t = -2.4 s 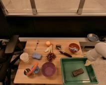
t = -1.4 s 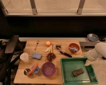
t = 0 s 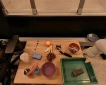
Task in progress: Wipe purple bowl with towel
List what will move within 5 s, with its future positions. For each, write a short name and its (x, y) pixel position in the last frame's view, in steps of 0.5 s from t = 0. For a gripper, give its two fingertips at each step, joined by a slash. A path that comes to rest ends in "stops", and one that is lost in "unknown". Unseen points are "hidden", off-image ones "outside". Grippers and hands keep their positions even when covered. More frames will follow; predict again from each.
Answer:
light blue towel: (74, 49) (74, 49) (74, 49) (74, 49) (74, 49) (74, 49) (74, 49) (74, 49) (75, 48) (75, 46) (69, 48)
robot's right gripper: (85, 63)/(81, 53) (81, 52)/(78, 43) (81, 50)/(77, 42) (78, 51)/(75, 42) (76, 51)/(73, 43) (75, 50)/(72, 43) (74, 51)/(72, 44) (74, 49)/(73, 47) (75, 47)/(74, 47) (77, 46)/(77, 45) (71, 48)/(70, 47)

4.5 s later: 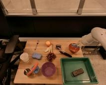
light blue towel: (75, 46) (69, 48) (65, 51) (63, 52) (60, 55) (53, 60) (49, 64) (48, 66) (47, 68) (47, 70) (49, 69)
robot's right gripper: (77, 46)/(77, 45) (71, 48)/(70, 47) (65, 51)/(65, 51) (66, 51)/(65, 51) (63, 54)/(63, 53) (55, 59)/(55, 58) (51, 64)/(50, 63) (51, 64)/(50, 63) (48, 66)/(48, 66) (48, 69)/(48, 68) (52, 67)/(51, 67)

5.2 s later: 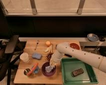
light blue towel: (49, 69) (43, 69) (44, 72) (46, 71) (46, 67) (45, 70) (47, 73) (46, 69) (45, 67) (45, 72) (50, 68)
robot's right gripper: (51, 66)/(50, 66) (44, 67)/(43, 66) (46, 73)/(45, 72) (48, 69)/(47, 69) (46, 64)/(45, 63) (44, 70)/(43, 70) (48, 72)/(48, 72) (50, 65)/(50, 64) (44, 65)/(43, 65) (46, 70)/(45, 70) (50, 67)/(50, 66)

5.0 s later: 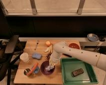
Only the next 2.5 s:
light blue towel: (50, 68) (46, 70) (44, 71) (48, 69) (46, 70) (44, 70)
robot's right gripper: (50, 67)/(50, 66) (46, 65)/(45, 65) (46, 71)/(45, 70) (50, 66)/(49, 66) (46, 64)/(46, 63) (43, 69)/(43, 68)

